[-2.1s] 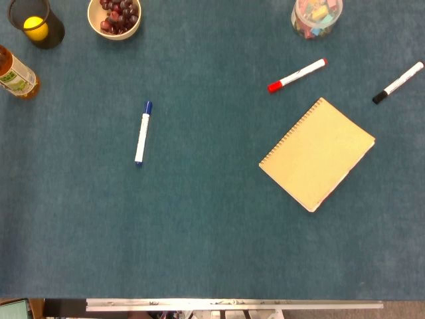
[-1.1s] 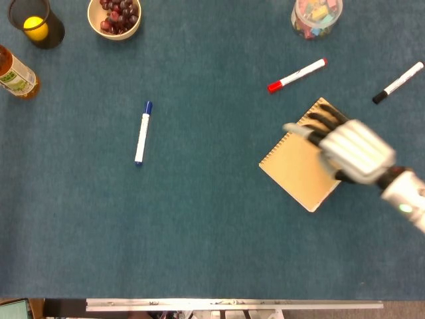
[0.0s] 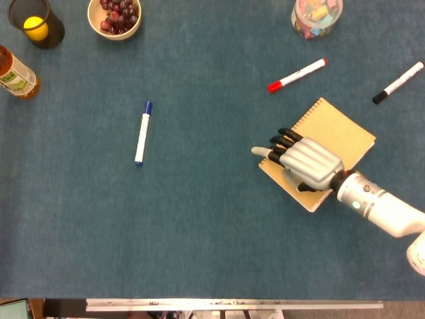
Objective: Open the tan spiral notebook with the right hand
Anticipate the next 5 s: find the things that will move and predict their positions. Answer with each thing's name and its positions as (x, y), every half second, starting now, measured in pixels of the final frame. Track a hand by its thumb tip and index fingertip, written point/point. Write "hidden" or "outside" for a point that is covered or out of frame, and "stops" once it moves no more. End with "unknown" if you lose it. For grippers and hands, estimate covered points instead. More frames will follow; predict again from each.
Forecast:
tan spiral notebook: (317, 154) (317, 155) (323, 156) (325, 157) (325, 157) (325, 157) (325, 157) (314, 156) (301, 156) stops
white five-fingered robot hand: (285, 171)/(252, 150) (282, 170)/(250, 150) (296, 180)/(262, 160) (335, 188)/(304, 163) (383, 171)/(360, 129) (395, 155)/(372, 100) (380, 144)/(355, 92) (360, 132)/(336, 85) (345, 129)/(324, 90) (349, 145)/(333, 122) (337, 162)/(322, 142)

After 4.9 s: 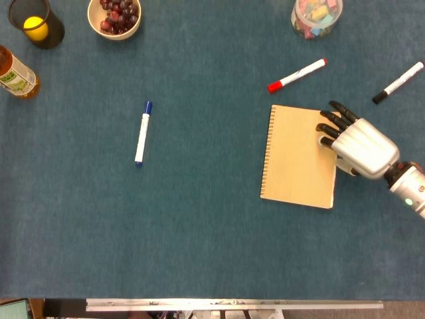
tan spiral notebook: (301, 156) (301, 156) (301, 156) (299, 156) (293, 154) (284, 152) (286, 151) (320, 154) (347, 161) (345, 158) (333, 154)
white five-fingered robot hand: (336, 161)/(321, 142) (341, 165)/(325, 146) (337, 163)/(322, 146) (333, 162)/(319, 147) (327, 158)/(316, 147) (316, 154)/(308, 144) (318, 150)/(312, 142) (349, 149)/(345, 144) (360, 144)/(355, 139) (311, 131)/(304, 126) (274, 130)/(267, 125)

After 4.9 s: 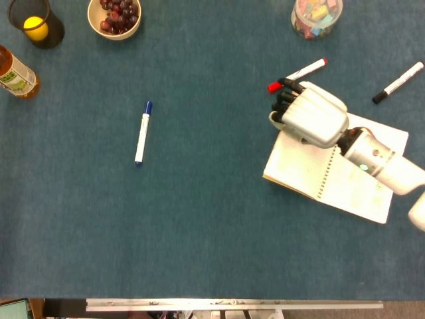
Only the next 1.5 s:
tan spiral notebook: (337, 154) (319, 154) stops
white five-fingered robot hand: (280, 127)/(273, 122) (251, 140)/(243, 136) (277, 140)/(234, 103) (326, 122)/(294, 72)

